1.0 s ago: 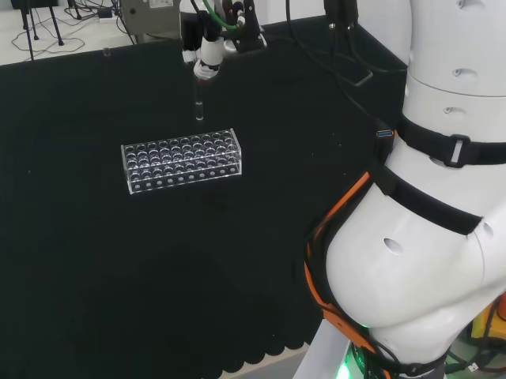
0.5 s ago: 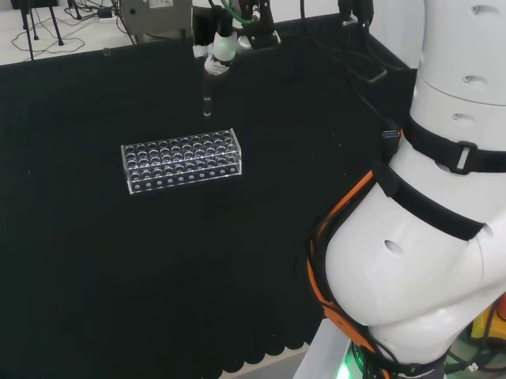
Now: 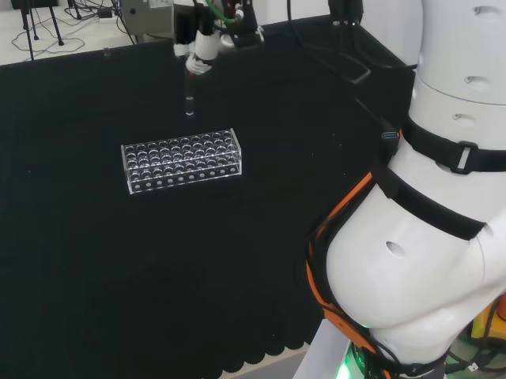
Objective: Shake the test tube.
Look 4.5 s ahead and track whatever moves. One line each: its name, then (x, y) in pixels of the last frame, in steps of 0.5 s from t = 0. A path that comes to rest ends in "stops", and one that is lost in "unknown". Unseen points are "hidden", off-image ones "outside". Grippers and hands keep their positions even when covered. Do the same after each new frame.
clear test tube: (189, 81) (151, 84) (184, 90) (234, 90) (249, 86) (213, 82) (178, 78) (182, 79) (219, 75) (243, 71)
robot's hand: (201, 61) (163, 62) (191, 69) (246, 69) (262, 68) (222, 60) (172, 57) (190, 59) (230, 55) (253, 54)

